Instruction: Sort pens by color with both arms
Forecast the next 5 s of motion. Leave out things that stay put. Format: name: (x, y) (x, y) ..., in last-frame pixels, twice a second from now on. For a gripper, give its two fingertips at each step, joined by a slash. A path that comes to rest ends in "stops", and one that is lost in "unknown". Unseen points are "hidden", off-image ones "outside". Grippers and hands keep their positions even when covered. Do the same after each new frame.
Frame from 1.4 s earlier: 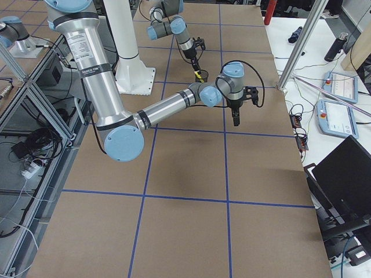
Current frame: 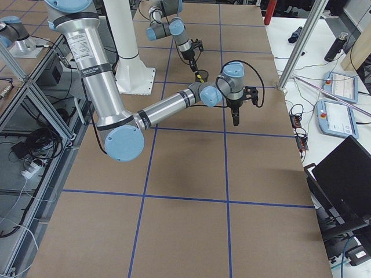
yellow marker pen: (201, 79) (200, 78) (203, 73) (213, 63) (224, 56) (244, 58) hidden hidden hidden hidden hidden
robot's left gripper: (198, 71)/(198, 74) (198, 72)/(198, 74) (198, 69)/(198, 70) (206, 57)/(207, 58) (222, 48)/(223, 49) (240, 51)/(241, 52) (240, 56)/(241, 57) (234, 62)/(235, 62) (233, 62)/(234, 63) (232, 60)/(234, 63) (233, 48)/(236, 54)
robot's right gripper: (234, 111)/(236, 125) (234, 111)/(236, 125) (234, 111)/(236, 124) (234, 109)/(236, 123) (235, 108)/(237, 122) (236, 106)/(238, 119) (237, 104)/(239, 117) stops

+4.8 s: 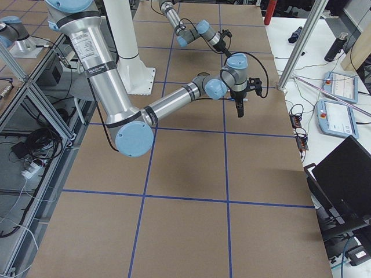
robot's left gripper: (232, 56)/(235, 60) (235, 38)/(236, 44) (233, 17)/(231, 25) (225, 8)/(222, 14) (219, 4)/(217, 9) (217, 4)/(216, 9) (217, 2)/(215, 6) outside/(210, 5) stops
robot's right gripper: (238, 103)/(240, 116) (241, 107)/(243, 120) (243, 117)/(246, 130) (239, 129)/(242, 144) (233, 142)/(235, 158) (226, 145)/(227, 162) (226, 151)/(227, 168) stops

